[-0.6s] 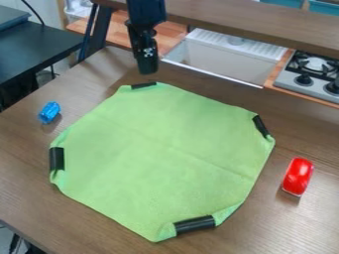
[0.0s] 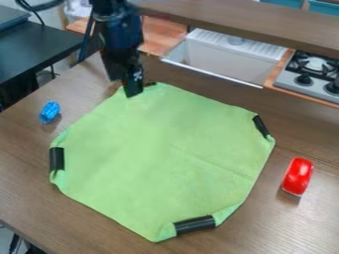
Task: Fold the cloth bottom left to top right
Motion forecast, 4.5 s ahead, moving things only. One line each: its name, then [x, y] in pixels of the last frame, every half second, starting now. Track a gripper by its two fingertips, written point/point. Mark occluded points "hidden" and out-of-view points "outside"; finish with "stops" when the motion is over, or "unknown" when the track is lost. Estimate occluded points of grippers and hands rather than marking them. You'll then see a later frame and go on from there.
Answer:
green cloth: [159, 155] [159, 155] [159, 155] [159, 155] [159, 155] [158, 155] [152, 156] [161, 155] [177, 152] [193, 140]
robot gripper: [134, 96]/[115, 80] [111, 113]/[84, 105] [89, 130]/[52, 131] [71, 146]/[28, 153] [75, 154]/[32, 163] [59, 169]/[30, 171] [52, 174]/[40, 173] [79, 142]/[73, 141] [147, 115]/[142, 115] [213, 105]/[208, 105]

